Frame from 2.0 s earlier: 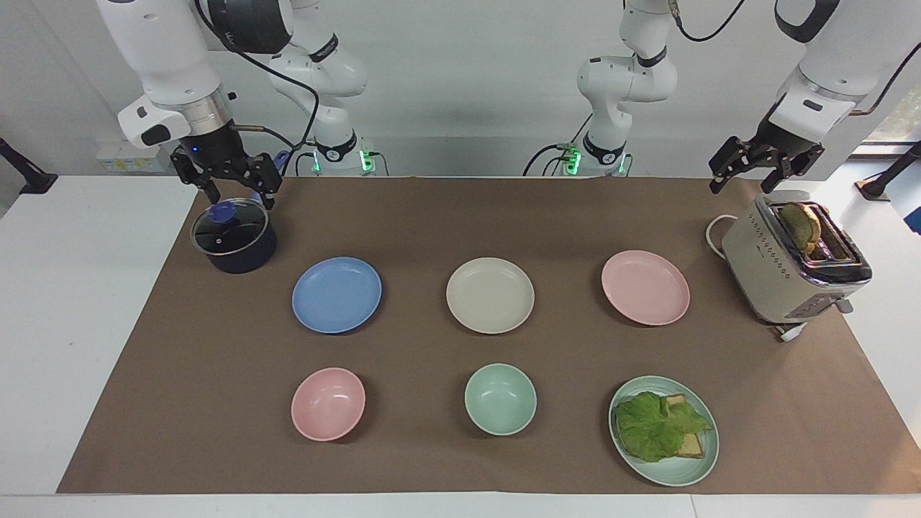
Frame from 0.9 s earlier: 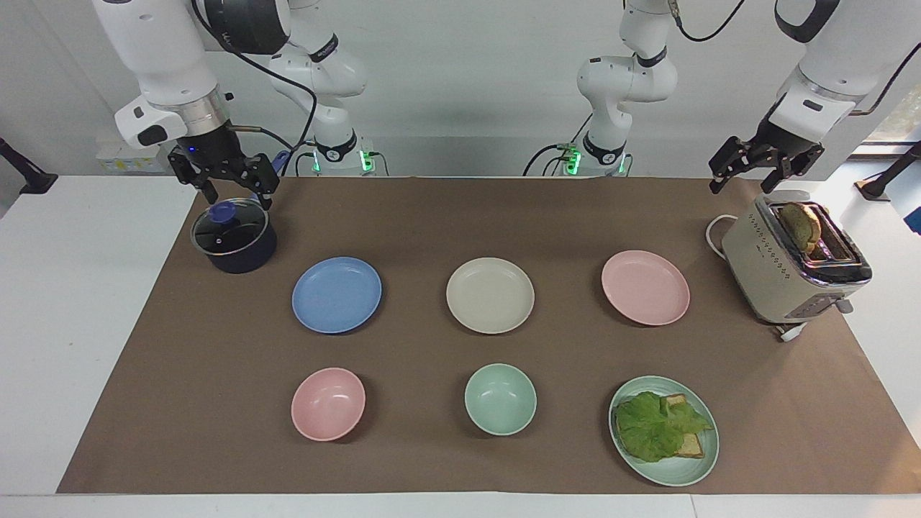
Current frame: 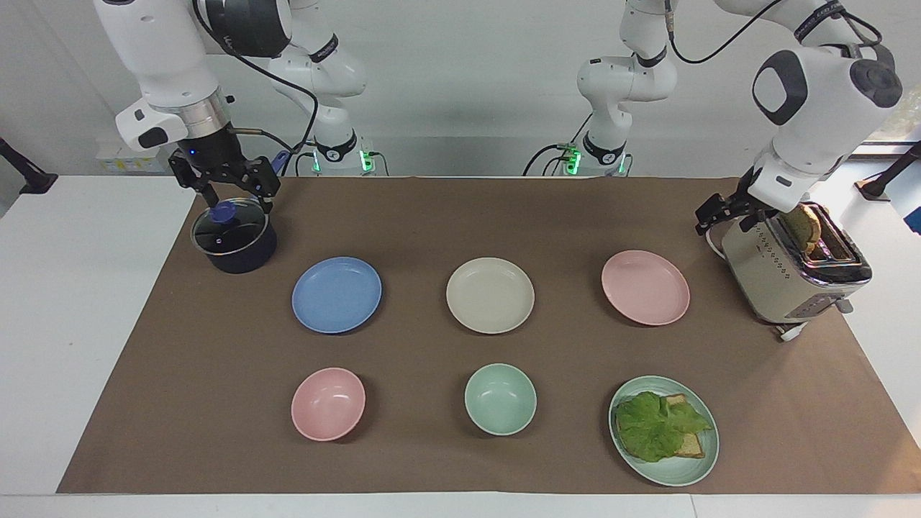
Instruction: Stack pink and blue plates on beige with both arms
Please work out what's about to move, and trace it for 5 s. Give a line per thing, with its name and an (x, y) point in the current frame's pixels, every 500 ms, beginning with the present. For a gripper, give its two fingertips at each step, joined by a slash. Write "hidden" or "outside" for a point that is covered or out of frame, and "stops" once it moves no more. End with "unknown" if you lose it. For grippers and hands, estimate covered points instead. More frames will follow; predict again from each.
pink plate: (645, 288) (645, 288) (645, 288) (642, 283) (645, 277) (612, 271) (534, 276) (493, 287) stops
robot's left gripper: (704, 229)/(745, 225) (683, 267)/(718, 261) (667, 278)/(700, 272) (674, 275)/(683, 274) (685, 268)/(687, 268) (652, 257)/(654, 256) (566, 259)/(568, 258) (530, 271)/(531, 270) (521, 276)/(542, 270) (588, 288)/(623, 281) (674, 247)/(716, 246)
robot's right gripper: (216, 203)/(266, 209) (216, 203)/(267, 209) (217, 204)/(268, 209) (218, 204)/(268, 209) (218, 204)/(269, 209) (218, 204)/(269, 209) (219, 204)/(269, 209) (219, 204)/(269, 209) (219, 204)/(269, 209) (226, 213)/(276, 217) (252, 253)/(297, 257)

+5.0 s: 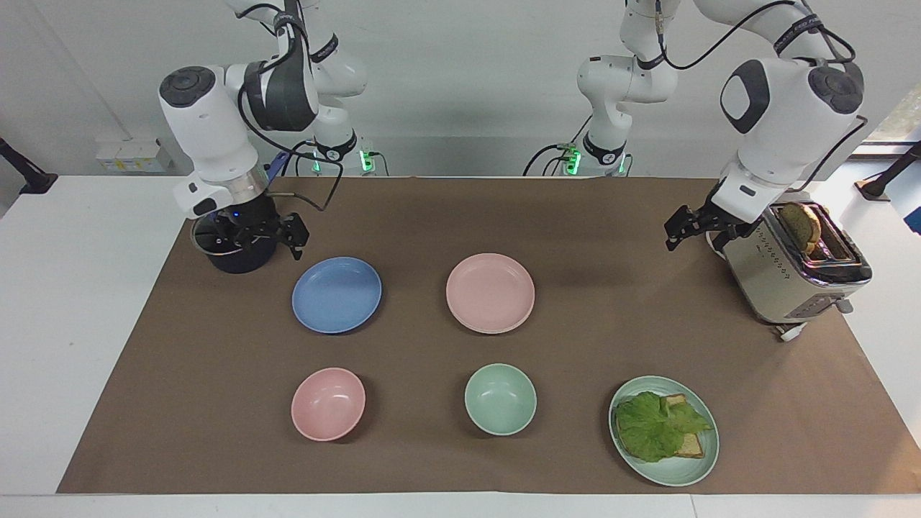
blue plate: (337, 295) (337, 295) (337, 295) (340, 296) (344, 297) (347, 272) (413, 252) (471, 264) (489, 276) (489, 284) (489, 290)
robot's left gripper: (674, 247)/(717, 246) (701, 211)/(750, 211) (702, 205)/(752, 206) (702, 205)/(752, 206) (705, 200)/(755, 200) (725, 196)/(774, 195) stops
robot's right gripper: (252, 253)/(297, 257) (271, 284)/(311, 286) (276, 296)/(311, 297) (293, 298)/(305, 298) (300, 295)/(301, 295) (295, 269)/(297, 269) (362, 251)/(363, 251) (422, 266)/(423, 265) (444, 279)/(445, 279) (443, 287)/(445, 287) (445, 292)/(451, 291)

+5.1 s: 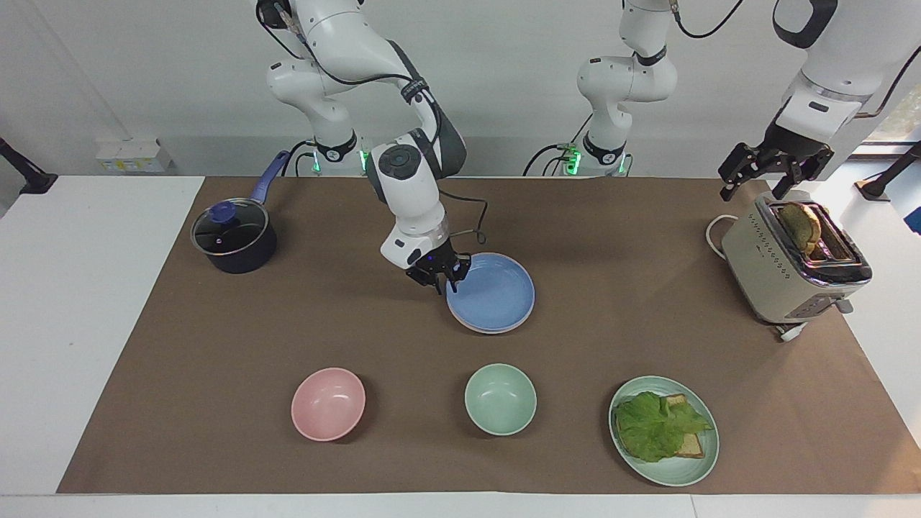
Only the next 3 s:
robot's right gripper: (442, 292)/(453, 290) (422, 289)/(462, 283) (337, 264)/(380, 264) (237, 239)/(284, 243) (226, 204)/(275, 209) (222, 201)/(271, 206) (218, 201)/(267, 206)

